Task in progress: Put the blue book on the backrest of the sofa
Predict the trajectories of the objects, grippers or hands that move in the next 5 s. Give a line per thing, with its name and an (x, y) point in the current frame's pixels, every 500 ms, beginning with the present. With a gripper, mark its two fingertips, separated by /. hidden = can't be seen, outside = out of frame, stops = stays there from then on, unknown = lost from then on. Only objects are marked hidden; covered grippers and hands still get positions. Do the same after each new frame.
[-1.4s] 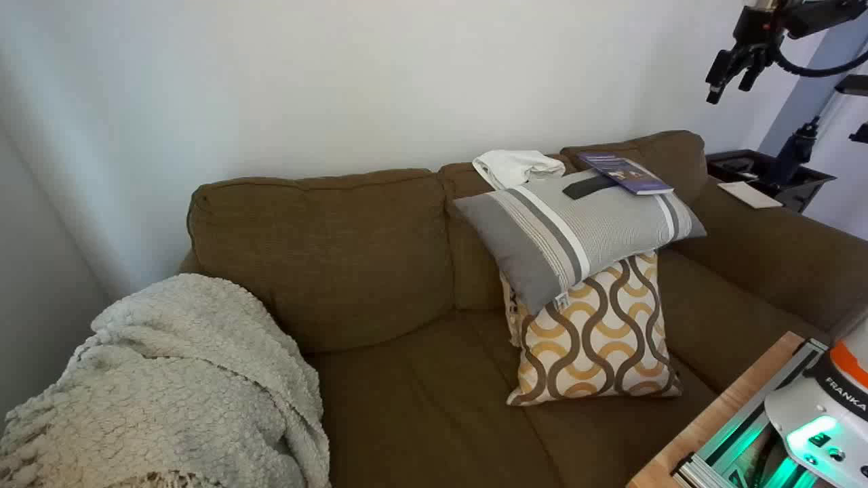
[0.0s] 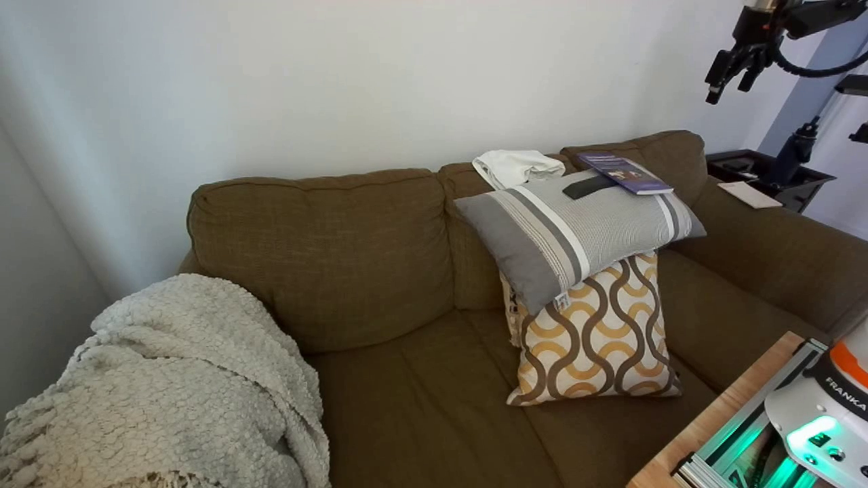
blue book: (625, 174) (625, 174) (625, 174) (625, 174) (625, 174) (625, 174) (629, 175) (632, 171) (628, 159) (598, 120) (581, 108)
gripper: (742, 90)/(713, 103) (679, 111)/(649, 125) (657, 136)/(626, 154) (644, 131)/(613, 148) (614, 134)/(585, 150) (608, 149)/(580, 166) (618, 155)/(594, 172) (621, 149)/(613, 156) (615, 140)/(612, 142) (590, 90)/(587, 93) (572, 82)/(569, 85)

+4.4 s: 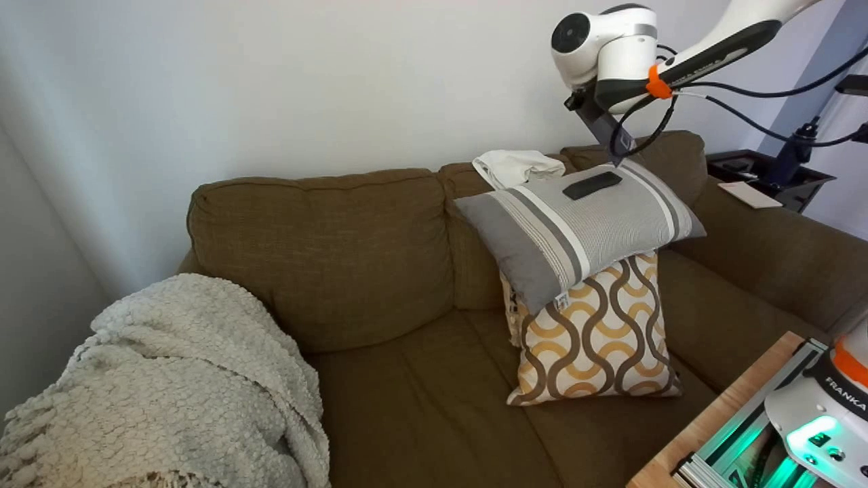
blue book: (602, 125) (584, 105) (570, 121) (558, 121) (547, 122) (525, 117) (514, 118) (506, 131) (498, 156) (493, 197) (488, 237)
gripper: (595, 98)/(591, 101) (575, 81)/(572, 83) (562, 96)/(560, 99) (553, 95)/(552, 98) (533, 107)/(533, 110) (511, 105)/(512, 108) (505, 108)/(506, 111) (496, 111)/(497, 114) (493, 144)/(494, 147) (491, 150)/(497, 166) (503, 110)/(514, 140)

